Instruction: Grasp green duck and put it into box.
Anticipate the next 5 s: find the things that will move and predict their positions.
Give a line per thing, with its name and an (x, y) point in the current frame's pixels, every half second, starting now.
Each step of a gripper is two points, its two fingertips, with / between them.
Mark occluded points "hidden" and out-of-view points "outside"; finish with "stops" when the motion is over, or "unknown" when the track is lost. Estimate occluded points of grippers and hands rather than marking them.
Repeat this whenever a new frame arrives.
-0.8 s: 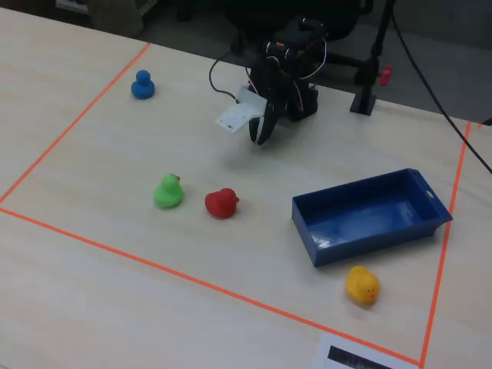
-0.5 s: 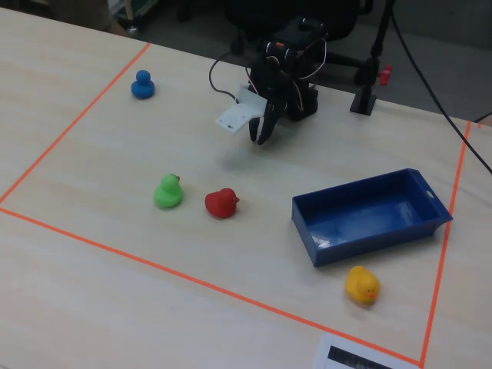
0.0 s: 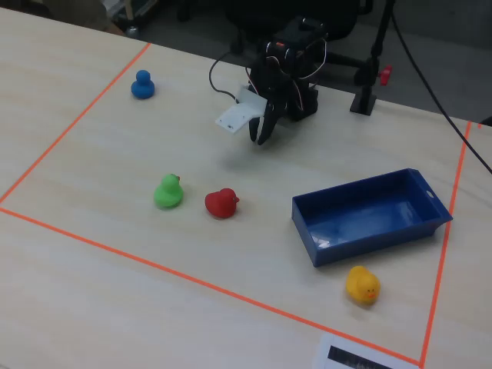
green rubber duck: (168, 192) (168, 192) (168, 192) (168, 192) (168, 192) (168, 192) (168, 192) (168, 192) (238, 171) (307, 149) hidden
black robot gripper: (254, 141)/(260, 145) (254, 141)/(260, 145) (254, 141)/(260, 145) (252, 136)/(260, 141) (217, 130)/(234, 141) (186, 142)/(207, 157) (172, 164)/(191, 181) (157, 186)/(176, 206) (226, 167)/(244, 184) (294, 148)/(311, 163) (377, 188)/(397, 195)

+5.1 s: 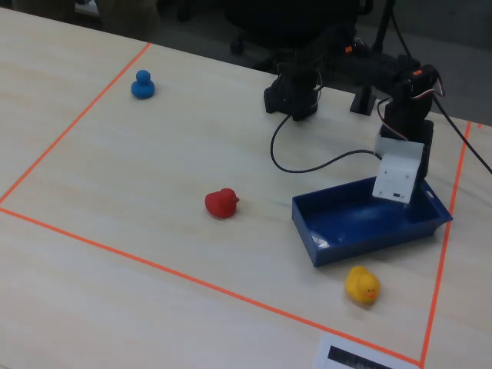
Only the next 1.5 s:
black robot gripper: (391, 196)/(410, 203) (347, 168)/(371, 171) (312, 158)/(327, 161) (276, 148)/(284, 150)

